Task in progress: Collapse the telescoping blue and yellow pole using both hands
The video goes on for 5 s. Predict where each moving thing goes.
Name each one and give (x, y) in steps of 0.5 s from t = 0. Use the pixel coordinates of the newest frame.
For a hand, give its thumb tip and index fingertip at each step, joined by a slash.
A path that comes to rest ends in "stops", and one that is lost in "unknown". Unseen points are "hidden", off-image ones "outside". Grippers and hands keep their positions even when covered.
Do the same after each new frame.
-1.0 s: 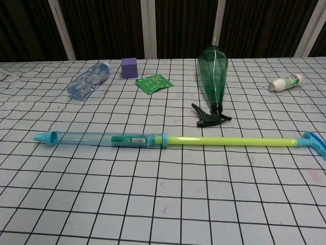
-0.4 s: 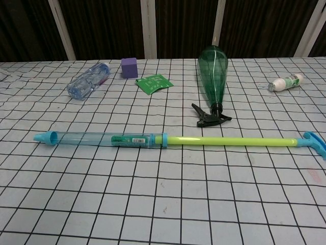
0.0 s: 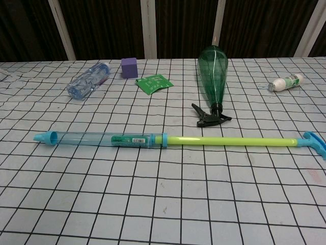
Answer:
left robot hand: outside outside outside outside outside outside outside (0, 112)/(5, 82) (36, 128)/(45, 104) (55, 140)/(64, 121) (58, 142)/(65, 128)
right robot hand: outside outside (304, 135)/(293, 109) (295, 143)/(287, 123) (293, 149)/(290, 134) (297, 147)/(294, 136) (295, 145)/(292, 135) (296, 145)/(293, 135) (297, 144)/(294, 134) stops

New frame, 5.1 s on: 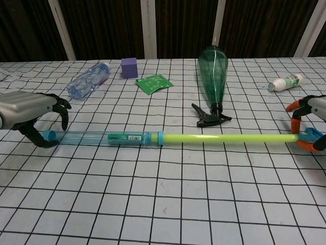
blue and yellow telescoping pole: (179, 138) (179, 138) (179, 133) (182, 130) (189, 130) (193, 131) (194, 134) (195, 138) (189, 144) (184, 149) (184, 151)
left robot hand: (58, 142)/(65, 129) (60, 143)/(65, 132) (58, 138)/(62, 126) (63, 136)/(67, 125) (78, 135)/(82, 123) (90, 137)/(93, 124) (101, 138)/(104, 125) (106, 143)/(109, 130) (101, 148)/(114, 112) (79, 147)/(99, 91) outside
right robot hand: (298, 143)/(295, 133) (298, 143)/(295, 133) (297, 137)/(294, 127) (292, 133)/(289, 122) (286, 134)/(283, 123) (278, 137)/(274, 126) (270, 141)/(266, 129) (265, 145)/(261, 133) (266, 148)/(252, 115) (285, 150)/(263, 96) outside

